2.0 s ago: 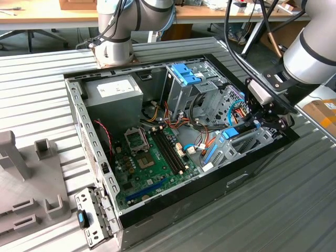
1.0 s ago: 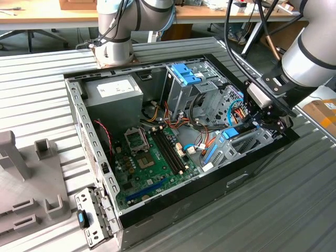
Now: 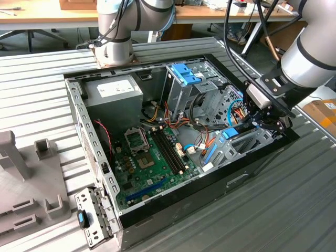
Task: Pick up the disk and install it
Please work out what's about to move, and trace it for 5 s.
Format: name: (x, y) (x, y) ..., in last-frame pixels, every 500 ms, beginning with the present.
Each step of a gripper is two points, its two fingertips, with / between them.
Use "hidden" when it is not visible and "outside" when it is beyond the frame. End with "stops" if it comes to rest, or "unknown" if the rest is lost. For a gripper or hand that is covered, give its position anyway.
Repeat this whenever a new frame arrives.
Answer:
gripper: (247, 122)/(249, 124) (246, 121)/(250, 126) (249, 113)/(256, 122) (250, 109)/(257, 118) (249, 108)/(256, 117) (249, 108)/(256, 117) (249, 108)/(256, 117) (252, 104)/(259, 113) (256, 97)/(263, 106) (256, 96)/(263, 106) (250, 96)/(258, 104)

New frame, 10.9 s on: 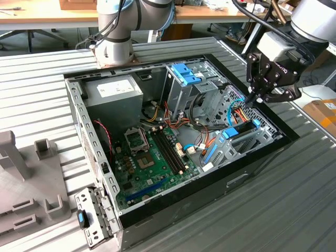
gripper: (249, 101)/(254, 106) (254, 104)/(256, 106) (256, 105)/(258, 107) (254, 106)/(256, 109) (254, 108)/(256, 110) (253, 108)/(255, 110) (251, 107)/(253, 109) (251, 107)/(253, 110) (253, 108)/(255, 111) stops

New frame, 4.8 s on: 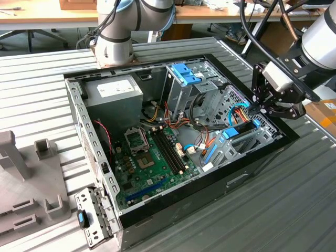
gripper: (254, 109)/(256, 112) (253, 112)/(254, 114) (252, 112)/(254, 115) (252, 114)/(254, 116) (251, 115)/(252, 117) (251, 115)/(253, 117) (250, 117)/(251, 119) stops

